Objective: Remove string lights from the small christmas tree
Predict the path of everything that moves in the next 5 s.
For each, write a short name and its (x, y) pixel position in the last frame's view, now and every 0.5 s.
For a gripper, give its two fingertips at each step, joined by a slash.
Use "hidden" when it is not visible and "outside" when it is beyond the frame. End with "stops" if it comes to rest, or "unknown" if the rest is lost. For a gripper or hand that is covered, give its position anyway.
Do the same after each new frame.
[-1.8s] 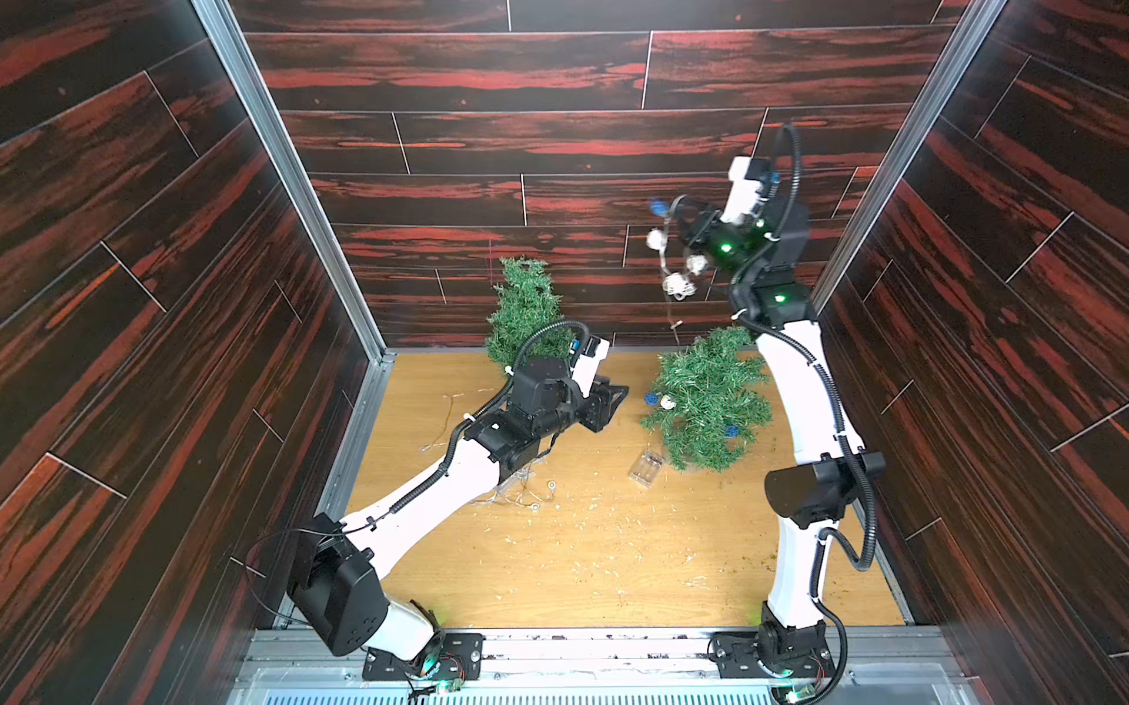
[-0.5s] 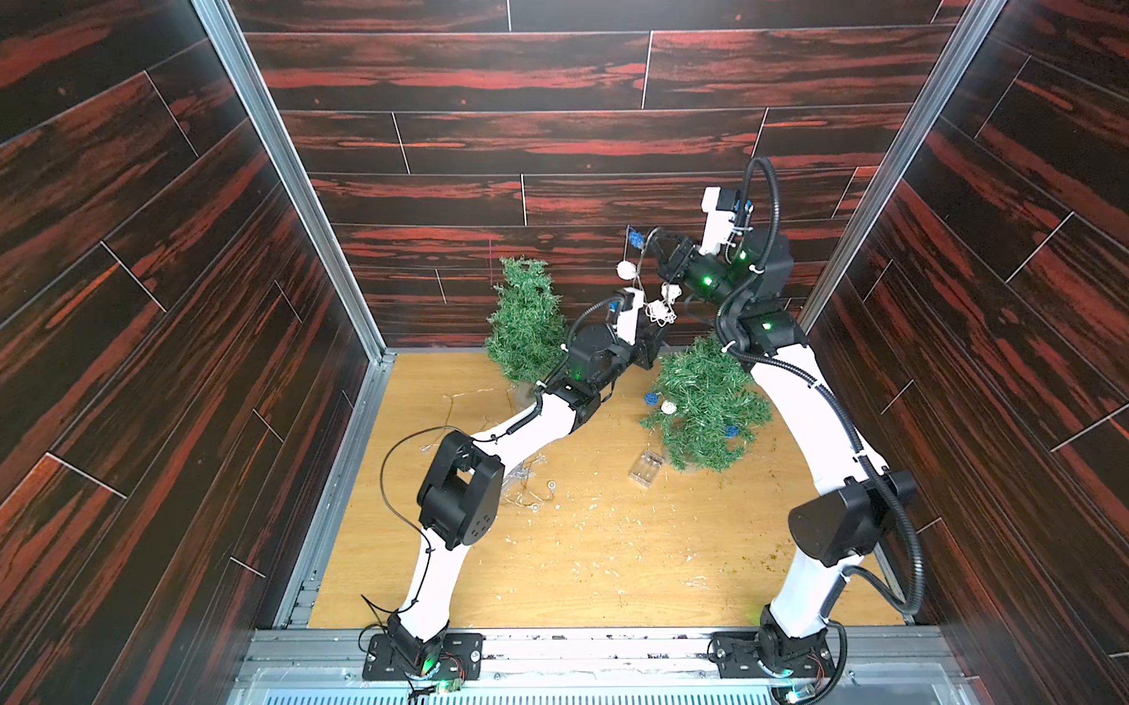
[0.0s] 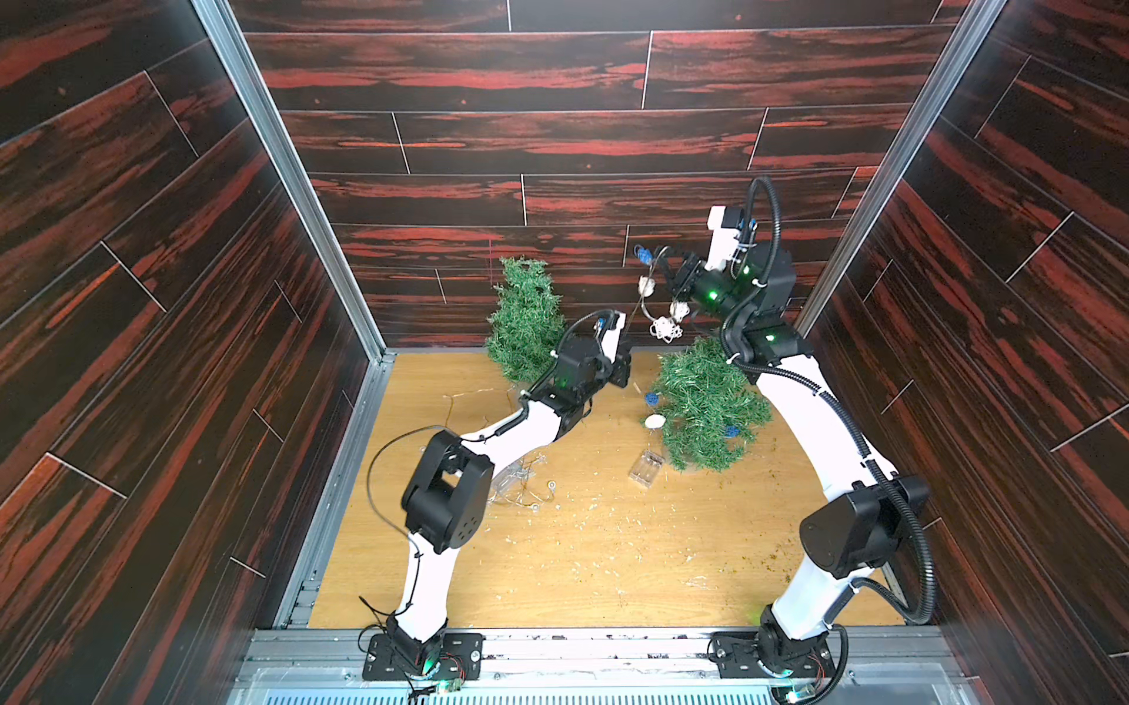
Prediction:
blue and white ball string lights: (660, 338) (672, 347) (689, 424) (707, 501) (696, 509) (681, 507) (669, 503) (668, 496) (672, 489) (667, 485) (710, 485)
robot's left gripper: (631, 342)/(632, 343) (634, 364)/(634, 364) (666, 415)/(667, 415) (692, 424)/(692, 424) (714, 431)/(714, 431) (720, 423)/(720, 423) (719, 426)/(719, 426) (708, 430)/(708, 430) (710, 428)/(710, 428) (712, 428)/(712, 428) (697, 424)/(711, 435)
robot's right gripper: (658, 250)/(658, 250) (677, 258)/(677, 258) (722, 357)/(722, 357) (715, 476)/(716, 476) (689, 462)/(695, 473) (678, 457)/(678, 467) (664, 444)/(661, 456) (674, 437)/(675, 450) (667, 417)/(674, 433) (667, 419)/(668, 422) (710, 431)/(710, 431)

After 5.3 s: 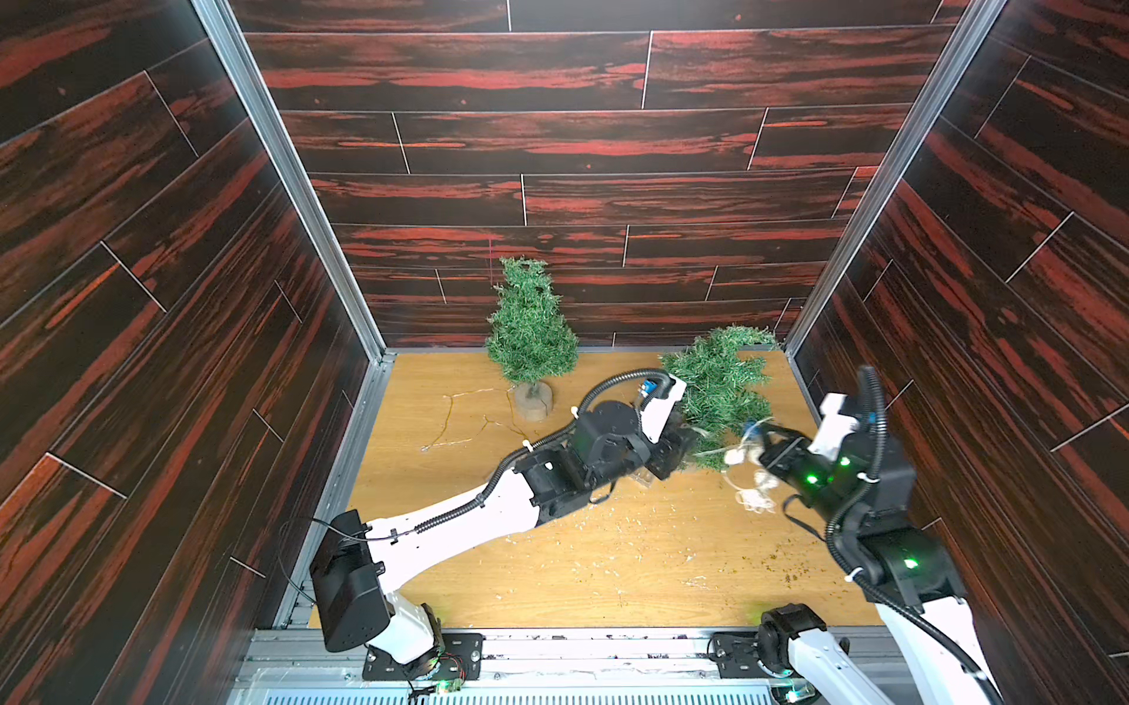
blue and white ball string lights: (744, 472) (774, 456) (784, 432) (765, 430) (768, 446) (805, 462) (804, 425) (794, 426) (784, 428) (784, 413) (781, 355)
robot's left gripper: (680, 414)/(699, 428) (659, 402)/(685, 418) (650, 394)/(675, 409) (674, 369)/(698, 383) (692, 374)/(713, 387) (687, 377)/(706, 389) (686, 384)/(703, 395) (687, 388)/(703, 399) (684, 388)/(700, 399) (684, 390)/(699, 401) (684, 400)/(698, 409)
robot's right gripper: (763, 427)/(763, 427) (795, 415)/(795, 415) (810, 375)/(810, 375) (768, 372)/(768, 372) (762, 392)/(762, 392) (824, 425)/(824, 425) (824, 369)/(825, 369) (817, 360)/(817, 360) (808, 392)/(808, 393) (811, 374)/(811, 374) (795, 304)/(795, 304)

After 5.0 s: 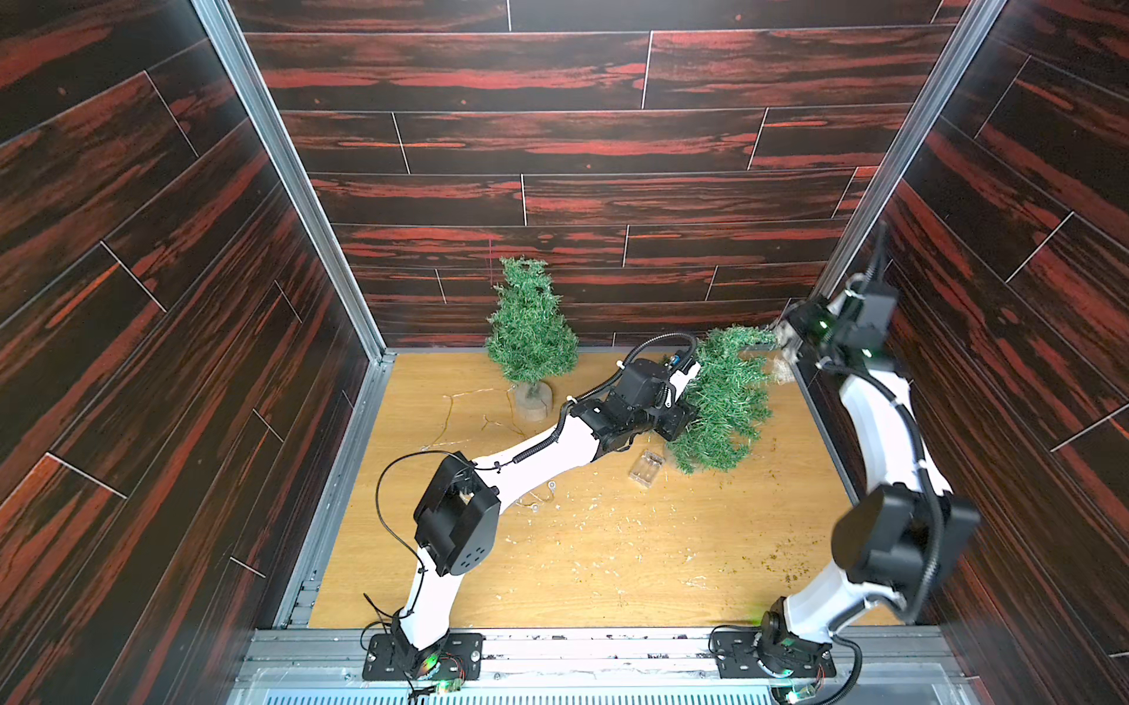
blue and white ball string lights: (781, 356) (771, 333) (776, 358) (754, 327) (727, 307) (690, 308) (670, 312) (664, 312) (661, 323) (655, 337) (626, 361)
robot's left gripper: (684, 400)/(698, 410) (686, 401)/(700, 411) (686, 401)/(699, 411) (686, 405)/(698, 414) (682, 403)/(697, 415) (644, 370)/(667, 386) (628, 282)/(658, 295) (654, 284)/(678, 293) (665, 294)/(670, 295) (650, 319)/(651, 319) (604, 323)/(604, 323)
robot's right gripper: (798, 307)/(798, 307) (790, 281)/(790, 281) (792, 304)/(792, 304) (773, 255)/(773, 255) (743, 238)/(743, 238) (707, 234)/(707, 234) (682, 234)/(682, 234) (670, 238)/(670, 238) (662, 245)/(662, 245) (660, 254)/(666, 257) (671, 257)/(682, 262)

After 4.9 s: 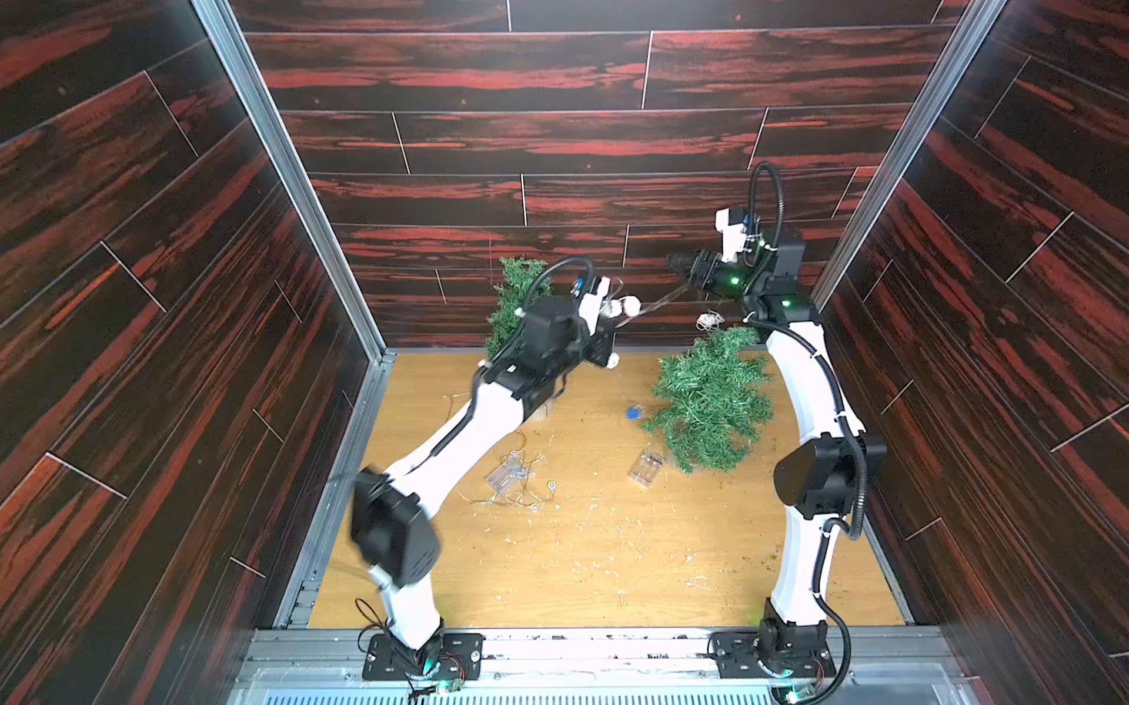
blue and white ball string lights: (633, 356) (582, 391) (550, 434) (574, 417) (610, 441) (607, 467) (607, 472) (609, 486) stops
small green christmas tree: (713, 400) (713, 400) (713, 400) (713, 400) (714, 403) (723, 420) (727, 418) (725, 405) (730, 393) (747, 405) (750, 409)
robot's left gripper: (612, 319)/(613, 320) (555, 339)/(556, 339) (545, 352)/(546, 352) (571, 359)/(572, 359) (615, 381)/(616, 381) (607, 426)/(608, 426) (611, 424)/(617, 426) (610, 410)/(627, 418) (676, 408)/(693, 420) (704, 428)/(718, 439) (704, 429)/(718, 440)
robot's right gripper: (670, 256)/(680, 261) (687, 254)/(701, 260) (689, 261)/(704, 268) (704, 265)/(721, 274) (718, 308)/(740, 318) (744, 345)/(771, 355) (745, 327)/(771, 336) (727, 309)/(747, 314) (733, 291)/(752, 297) (749, 287)/(772, 296) (766, 320)/(803, 335)

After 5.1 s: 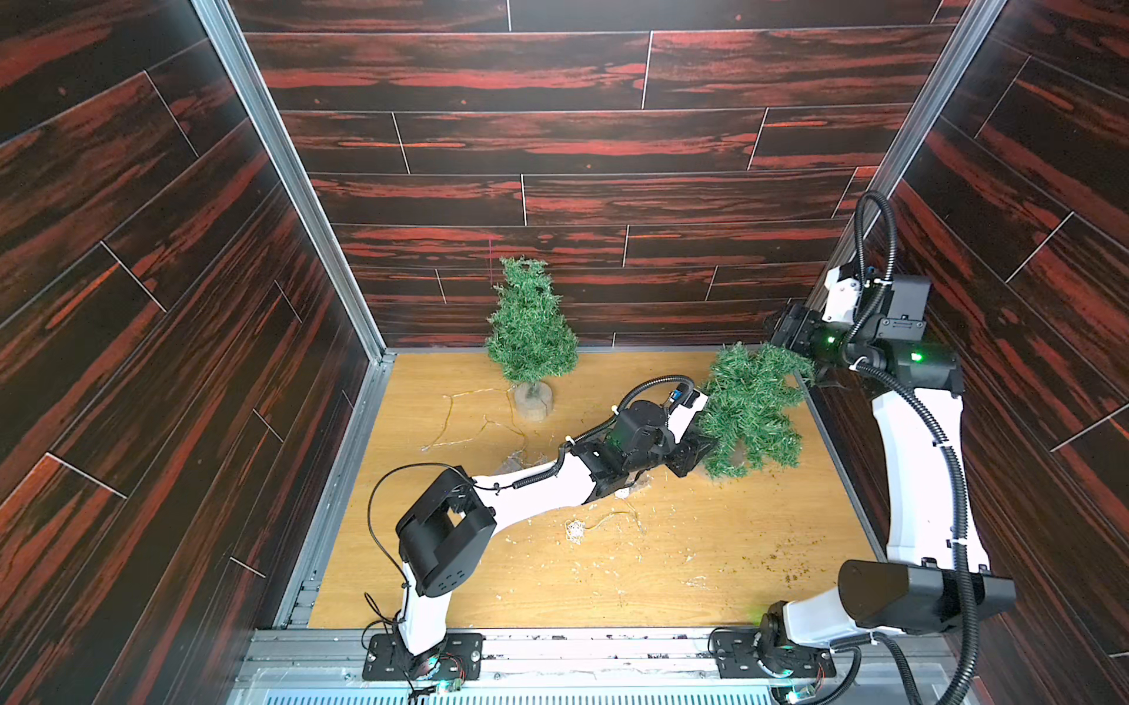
small green christmas tree: (750, 409) (741, 411) (729, 400) (709, 377) (704, 367) stops
robot's left gripper: (704, 430)/(717, 441) (678, 429)/(692, 439) (655, 420)/(669, 430) (634, 419)/(650, 429) (590, 413)/(607, 420) (558, 411)/(589, 418) (490, 410)/(536, 409) (404, 447)/(450, 434) (381, 467)/(424, 451) (399, 458)/(440, 444) (401, 457)/(442, 444)
robot's right gripper: (766, 322)/(803, 337) (747, 347)/(777, 357) (752, 333)/(760, 335) (735, 313)/(742, 314) (719, 306)/(726, 306) (702, 308)/(731, 306) (742, 297)/(789, 297) (787, 400)/(837, 422) (763, 462)/(807, 478) (752, 435)/(795, 445) (737, 453)/(783, 457)

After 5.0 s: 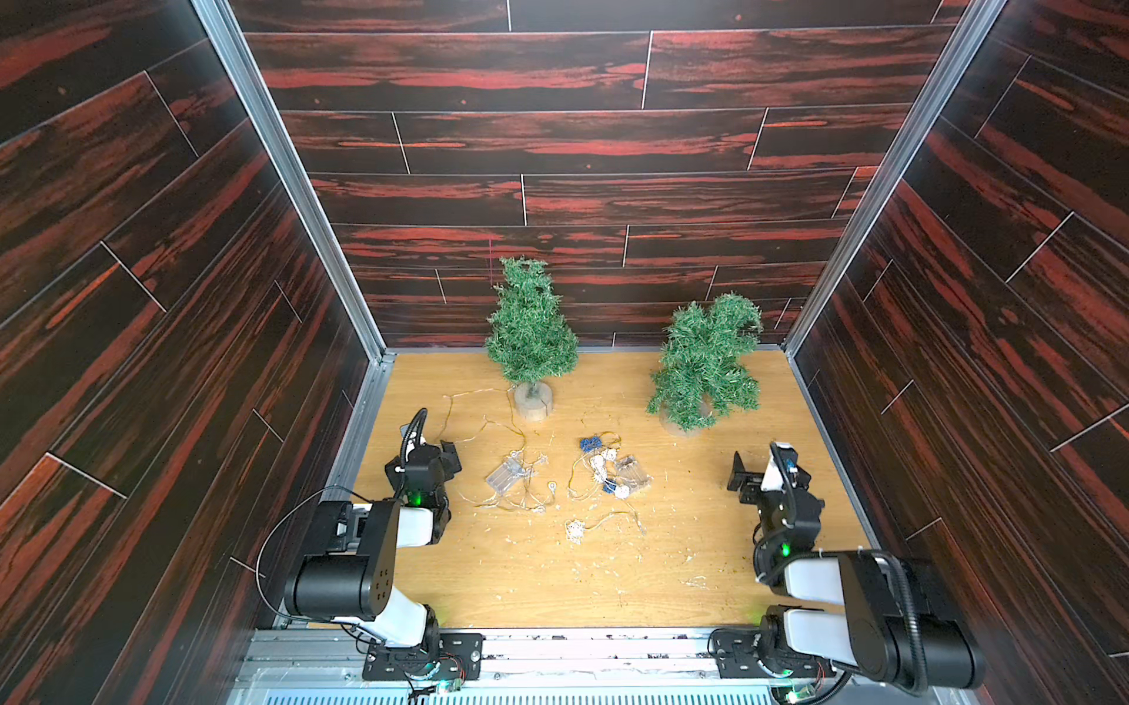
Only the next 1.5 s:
robot's right gripper: (737, 453)/(782, 457) (730, 437)/(773, 440) stops

